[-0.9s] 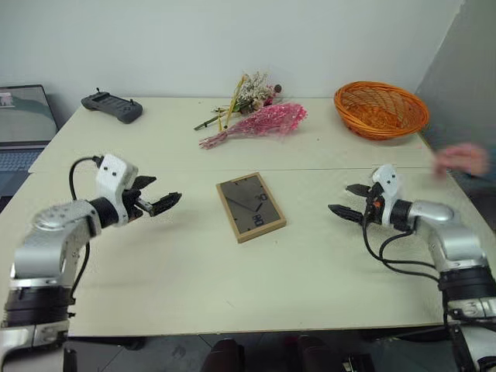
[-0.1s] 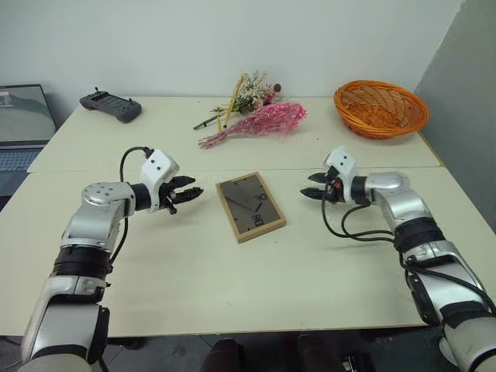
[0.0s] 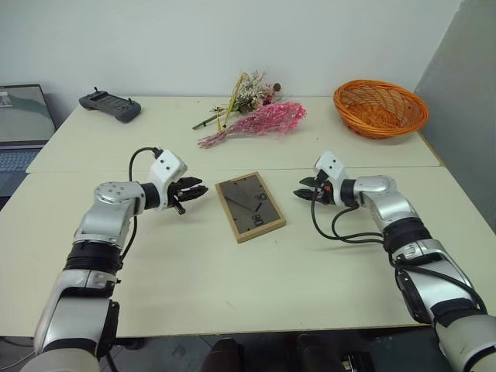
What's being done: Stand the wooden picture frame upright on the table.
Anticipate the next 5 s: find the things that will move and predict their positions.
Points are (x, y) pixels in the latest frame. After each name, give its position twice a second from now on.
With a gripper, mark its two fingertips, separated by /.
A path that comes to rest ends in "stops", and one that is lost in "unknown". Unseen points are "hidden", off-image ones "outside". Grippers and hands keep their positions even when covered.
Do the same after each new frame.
wooden picture frame: (251, 207) (248, 216) (244, 226) (244, 226) (244, 226) (242, 227) (238, 228) (242, 222) (241, 188) (242, 189) (246, 192)
left gripper: (208, 188)/(202, 181) (212, 207)/(208, 202) (216, 226)/(214, 224) (198, 246)/(198, 240) (213, 236)/(208, 239) (226, 232)/(218, 237) (232, 239)/(225, 243) (236, 236)/(230, 240) (238, 207)/(233, 212) (239, 208)/(234, 213) (241, 210)/(236, 215)
right gripper: (293, 192)/(299, 181) (281, 207)/(285, 200) (270, 221)/(271, 219) (277, 226)/(280, 225) (277, 212)/(279, 212) (265, 218)/(267, 217) (263, 218)/(266, 219) (268, 215)/(270, 218) (260, 195)/(267, 176) (240, 198)/(250, 168) (254, 206)/(258, 176)

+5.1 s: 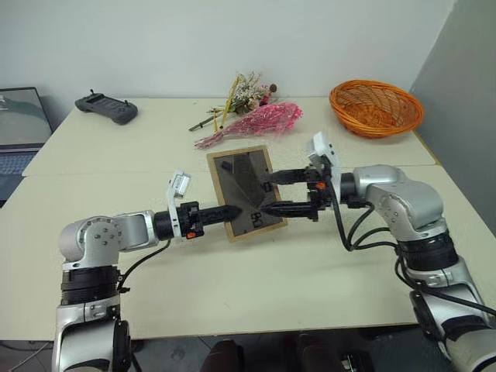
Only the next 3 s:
wooden picture frame: (246, 192) (247, 202) (257, 200) (260, 205) (270, 195) (269, 160) (261, 175)
left gripper: (242, 210)/(236, 215) (237, 215)/(231, 221) (245, 215)/(238, 220) (248, 220)/(241, 226) (243, 210)/(232, 213) (221, 182)/(193, 169) (229, 212)/(200, 195)
right gripper: (259, 208)/(260, 178) (311, 202)/(314, 165) (276, 188)/(268, 159) (269, 181)/(263, 169) (273, 178)/(272, 172) (270, 187)/(274, 177) (262, 202)/(267, 195)

